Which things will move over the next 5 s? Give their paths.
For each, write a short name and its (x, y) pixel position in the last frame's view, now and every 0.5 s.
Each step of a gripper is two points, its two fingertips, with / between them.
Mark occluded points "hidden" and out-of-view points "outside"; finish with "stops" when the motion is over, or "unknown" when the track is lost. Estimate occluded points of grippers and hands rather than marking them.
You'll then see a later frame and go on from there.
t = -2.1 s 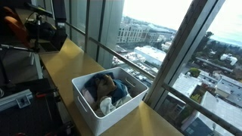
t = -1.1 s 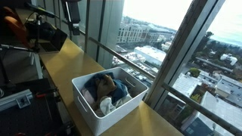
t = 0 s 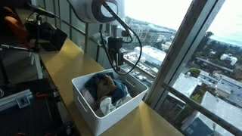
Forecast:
brown plush toy: (105, 88) (104, 89) (104, 91) (105, 90) (103, 76) (98, 47) (81, 42) (72, 50) (75, 64) (78, 71) (79, 71)
dark blue garment: (107, 87) (107, 87) (107, 88) (106, 87) (104, 80) (101, 66) (97, 66) (97, 71) (102, 75) stops
long white sock: (107, 106) (107, 106) (108, 105) (110, 104) (113, 93) (115, 72) (106, 64) (99, 64) (99, 68) hidden hidden
gripper: (118, 71)/(112, 65) (114, 88)/(110, 80) (112, 93)/(109, 87) (112, 90)/(111, 88) (118, 74)/(117, 73) (109, 42)/(108, 41) (83, 34)/(82, 33) (79, 48)/(78, 47) (80, 60)/(79, 58) (91, 56)/(89, 50) (111, 69)/(107, 62)

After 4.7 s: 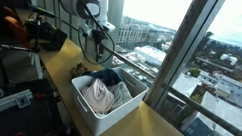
brown plush toy: (79, 71) (79, 71) (79, 71) (79, 71) (79, 71) (79, 71) (79, 71) (79, 71) (79, 71) (77, 70) (72, 66)
dark blue garment: (104, 76) (104, 76) (104, 77) (104, 78) (104, 78) (106, 76) (105, 71) (95, 61) (70, 53) (51, 49) (57, 55)
pale pink garment: (98, 96) (98, 96) (98, 97) (98, 99) (98, 95) (100, 79) (96, 52) (81, 27) (63, 15) (53, 6) (71, 19)
off-white towel: (119, 95) (119, 95) (120, 96) (119, 99) (120, 96) (122, 83) (116, 58) (101, 31) (83, 19) (72, 12) (89, 25)
purple patterned garment: hidden hidden hidden hidden hidden (102, 102) (102, 86) (97, 66) (73, 51) (58, 41) (71, 49)
red round item: hidden hidden hidden hidden hidden hidden (123, 101) (118, 97) (95, 82) (75, 71) (67, 73)
gripper: (100, 58)/(97, 52) (114, 79)/(111, 71) (113, 99)/(110, 91) (112, 105)/(110, 98) (110, 99)/(109, 96) (117, 71)/(116, 69) (109, 37)/(108, 35) (87, 9)/(85, 8) outside outside (85, 5)/(84, 4)

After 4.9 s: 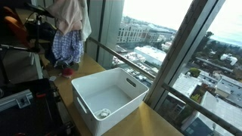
dark blue garment: (56, 55) (58, 57) (60, 58) stops
pale pink garment: (67, 14) (81, 33) (80, 48) (77, 60) (74, 70) stops
off-white towel: (85, 20) (100, 38) (97, 52) (95, 60) (94, 67) stops
purple patterned garment: (68, 46) (79, 58) (73, 62) (68, 63) (66, 63) stops
small white cloth: (103, 113) (103, 113) (103, 113) (103, 113) (103, 113) (103, 113) (103, 113) (103, 113) (103, 113) (102, 114) (101, 109)
gripper: outside (95, 20)/(94, 19) (93, 36)/(92, 36) (88, 41)/(85, 39) (91, 42)/(86, 38) (85, 56)/(80, 52) (93, 63)/(88, 59) (114, 76)/(109, 72) (111, 106)/(106, 98) (99, 127)/(97, 116) (102, 124)/(101, 118)

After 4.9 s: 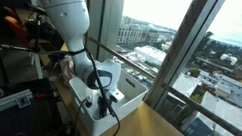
small white cloth: (101, 115) (101, 91) (90, 62) (76, 52) (75, 61) (75, 61) (75, 61) (77, 63) (79, 65) (89, 61) (99, 57)
gripper: (100, 127)/(100, 119) (105, 96)/(105, 95) (96, 60)/(96, 59) (71, 45)/(70, 45) (85, 51)/(81, 49) (92, 47)/(85, 43) (83, 54)/(76, 50) (77, 65)/(71, 60) (83, 71)/(80, 68) (93, 72)/(93, 71) (100, 57)/(100, 57)

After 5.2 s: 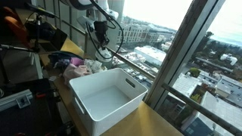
pale pink garment: (76, 73) (76, 73) (76, 73) (76, 73) (76, 73) (76, 73) (76, 74) (76, 74) (79, 72) (89, 65) (108, 52)
small white cloth: (104, 56) (118, 62) (109, 81) (98, 100) stops
gripper: (104, 50)/(104, 49) (119, 56)/(119, 55) (112, 72)/(111, 71) (111, 65)/(107, 60) (93, 46)/(87, 41) (84, 52)/(77, 48) (86, 70)/(79, 66) (85, 78)/(78, 75) (84, 77)/(82, 75) (94, 56)/(93, 56) (115, 32)/(114, 32)

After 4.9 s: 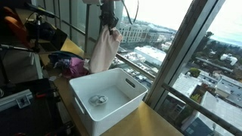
pale pink garment: (105, 51) (126, 58) (119, 76) (109, 92) (107, 99) stops
gripper: (111, 35)/(110, 34) (139, 30)/(138, 30) (130, 53)/(128, 53) (119, 68)/(116, 65) (111, 52)/(103, 47) (86, 50)/(77, 47) (75, 59)/(67, 56) (71, 64)/(63, 59) (77, 60)/(68, 55) (75, 65)/(66, 60) (75, 70)/(69, 66)

